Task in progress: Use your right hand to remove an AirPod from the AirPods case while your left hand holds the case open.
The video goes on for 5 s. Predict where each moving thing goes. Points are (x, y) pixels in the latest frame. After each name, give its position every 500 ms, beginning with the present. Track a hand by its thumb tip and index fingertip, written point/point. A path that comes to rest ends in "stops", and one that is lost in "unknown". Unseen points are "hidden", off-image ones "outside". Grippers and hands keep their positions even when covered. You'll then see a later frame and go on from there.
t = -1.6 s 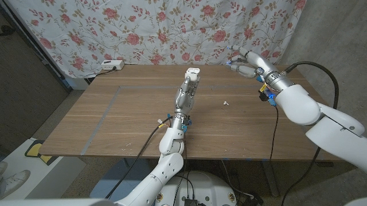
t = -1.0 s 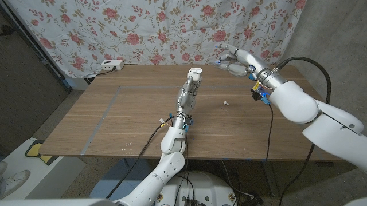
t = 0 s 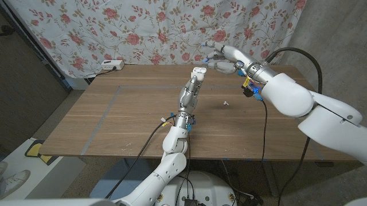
right robot hand: (207, 65)/(203, 61) (204, 65)/(201, 61) (201, 66)/(198, 62) (200, 66)/(197, 63) (198, 68)/(197, 65) (197, 69)/(197, 66) stops

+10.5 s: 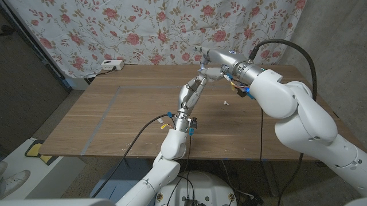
white AirPod earbud: (202, 69) (204, 65) (207, 61) (212, 58) (217, 61) (222, 68) (225, 76) (226, 83) (226, 88) (227, 93) (226, 95)
right robot hand: (200, 72)/(202, 68) (202, 67)/(204, 63) (205, 63)/(207, 59) (210, 60)/(212, 56) (215, 62)/(218, 58) (220, 69)/(222, 66) (223, 77)/(225, 74) (225, 84)/(226, 81) (225, 89)/(227, 87) (225, 93)/(227, 91) (225, 95)/(227, 93)

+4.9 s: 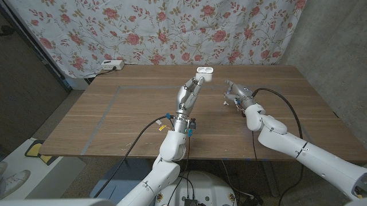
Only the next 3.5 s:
white AirPods case: (204, 74) (202, 75) (199, 77) (194, 77) (193, 78) (187, 80) (185, 81) (184, 82)
white AirPod earbud: (226, 94) (225, 97) (227, 99) (228, 101) (227, 106) stops
left robot hand: (202, 78)/(197, 78) (200, 79)/(195, 79) (197, 81)/(192, 81) (193, 81)/(188, 82) (190, 83)/(185, 84) (185, 84)/(181, 85) (183, 86)/(179, 87) (182, 87)/(178, 88)
right robot hand: (225, 95)/(227, 93) (224, 97)/(226, 96) (225, 99)/(228, 98) (227, 101)/(229, 99) (227, 100)/(230, 98) (225, 94)/(231, 93) (223, 91)/(224, 89) (221, 88)/(218, 85)

